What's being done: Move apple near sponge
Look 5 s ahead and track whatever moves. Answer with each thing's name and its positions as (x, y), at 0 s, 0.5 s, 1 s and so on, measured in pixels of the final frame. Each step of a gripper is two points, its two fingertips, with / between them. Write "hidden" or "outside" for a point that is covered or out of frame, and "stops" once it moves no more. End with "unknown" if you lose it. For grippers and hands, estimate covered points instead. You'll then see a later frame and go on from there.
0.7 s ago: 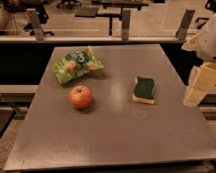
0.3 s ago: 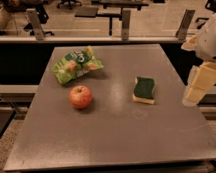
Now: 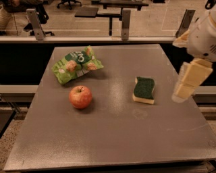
red apple: (81, 97) (81, 97) (81, 97) (81, 97) (81, 97) (81, 97) (81, 97) (81, 97) (83, 96) (91, 92) (109, 85)
robot gripper: (178, 99)/(175, 45) (153, 96)/(152, 45) (120, 97)/(122, 51) (102, 103)/(107, 59) (91, 109)/(96, 66) (83, 115)/(88, 72) (79, 117)/(84, 75) (78, 117)/(81, 79) (82, 111)/(83, 83) (91, 103)/(92, 82) (108, 97)/(109, 75)

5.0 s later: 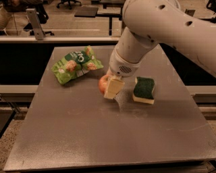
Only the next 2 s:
red apple: (109, 85) (118, 85) (123, 85) stops
robot gripper: (108, 97)/(109, 75) (117, 96)/(119, 75) (121, 96)/(123, 75) (122, 98)/(125, 73) (120, 102)/(127, 66)

